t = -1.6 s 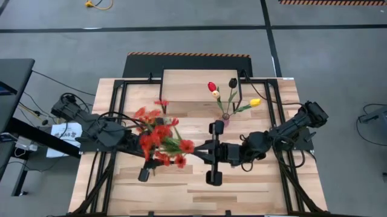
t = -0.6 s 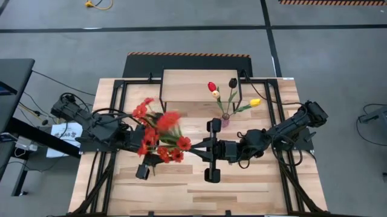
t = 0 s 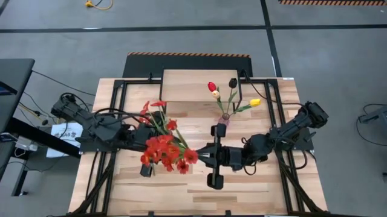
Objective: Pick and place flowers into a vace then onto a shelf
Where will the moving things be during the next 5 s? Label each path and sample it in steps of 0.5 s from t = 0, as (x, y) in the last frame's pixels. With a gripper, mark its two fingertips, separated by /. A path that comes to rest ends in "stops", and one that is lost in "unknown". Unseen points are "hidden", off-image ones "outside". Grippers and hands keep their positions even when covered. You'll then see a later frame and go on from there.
red poppy bouquet: (169, 144) (167, 138) (166, 131) (166, 129) (168, 129) (170, 131) (171, 134) (188, 113) (207, 145) (233, 134) (230, 117)
robot's left gripper: (183, 142)/(181, 154) (185, 137)/(183, 148) (184, 144)/(183, 145) (182, 144)/(182, 145) (182, 145)/(182, 146) (182, 146)/(182, 146) (181, 141)/(179, 151) (162, 130)/(158, 144) (158, 130)/(156, 145) (155, 133)/(153, 148) (156, 134)/(153, 149)
robot's right gripper: (190, 153)/(190, 153) (187, 149)/(187, 149) (186, 151)/(186, 148) (180, 151)/(180, 144) (179, 146)/(179, 140) (178, 145)/(178, 143) (179, 140)/(179, 140) (192, 126)/(192, 126) (209, 150)/(209, 150) (229, 145)/(229, 145) (217, 125)/(217, 125)

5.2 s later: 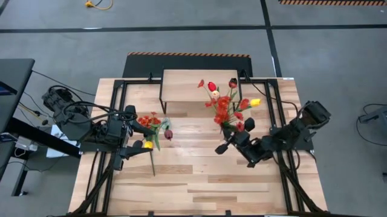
red poppy bouquet: (226, 110) (231, 99) (233, 94) (233, 91) (233, 90) (231, 90) (231, 94) (231, 99) (232, 113) (233, 113) (239, 112)
robot's right gripper: (219, 121)/(219, 121) (225, 111)/(225, 111) (227, 105)/(227, 105) (227, 101)/(227, 101) (227, 100)/(227, 100) (227, 100)/(227, 100) (227, 101)/(227, 100) (225, 107)/(230, 103) (224, 115)/(233, 109) (224, 120)/(234, 113) (227, 128)/(236, 120)

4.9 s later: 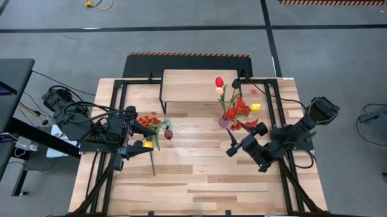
robot's left gripper: (156, 134)/(153, 148) (156, 134)/(153, 148) (155, 141)/(151, 156) (135, 174)/(126, 189) (118, 181)/(113, 196) (116, 196)/(110, 211) (115, 206)/outside (116, 205)/(107, 216) (116, 204)/(107, 216) (118, 202)/(108, 214) (137, 198)/(130, 210)
robot's right gripper: (227, 128)/(236, 120) (228, 134)/(237, 125) (237, 156)/(243, 146) (237, 179)/(238, 167) (229, 187)/(228, 173) (216, 191)/(215, 179) (195, 172)/(198, 161) (192, 160)/(192, 159) (193, 160)/(193, 160) (185, 158)/(185, 158) (186, 156)/(186, 156)

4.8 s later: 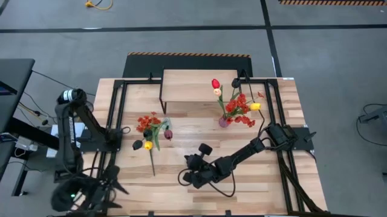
robot's left gripper: (129, 195)/(123, 207) (140, 200)/(135, 210) (143, 203)/(143, 203) (137, 206)/(137, 206) stops
robot's right gripper: (185, 156)/(185, 156) (187, 156)/(187, 156) (186, 150)/(186, 150) (176, 145)/(176, 145) (173, 135)/(173, 135) (168, 135)/(168, 135) (168, 131)/(168, 131) (168, 130)/(168, 130) (167, 131)/(167, 131) (168, 137)/(168, 137) (171, 141)/(171, 141)

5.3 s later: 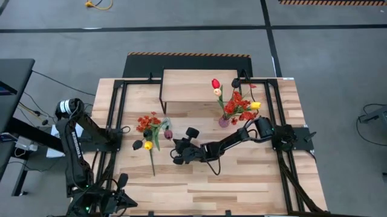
robot's left gripper: (137, 206)/(137, 206) (137, 206)/(137, 206) (137, 206)/(137, 206) (137, 206)/(137, 206) (136, 207)/(136, 207) (138, 203)/(138, 203) (138, 204)/(138, 204) (137, 205)/(137, 205) (143, 183)/(143, 183) (148, 173)/(150, 178) (150, 171)/(154, 175)
robot's right gripper: (174, 139)/(174, 139) (184, 141)/(184, 141) (206, 160)/(206, 160) (220, 150)/(220, 150) (233, 146)/(233, 146) (234, 143)/(234, 143) (229, 137)/(233, 134) (220, 145)/(226, 139) (219, 146)/(225, 141) stops

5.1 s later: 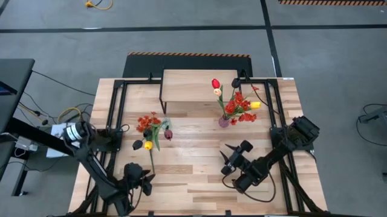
robot's left gripper: (150, 170)/(155, 173) (151, 166)/(156, 169) (149, 165)/(154, 168) (150, 166)/(154, 168) (151, 166)/(153, 167) (149, 168)/(151, 168) (143, 176)/(145, 177) (144, 174)/(145, 175) (141, 169)/(145, 170) (144, 166)/(150, 168) (144, 167)/(144, 167)
robot's right gripper: (220, 150)/(225, 144) (222, 156)/(227, 150) stops

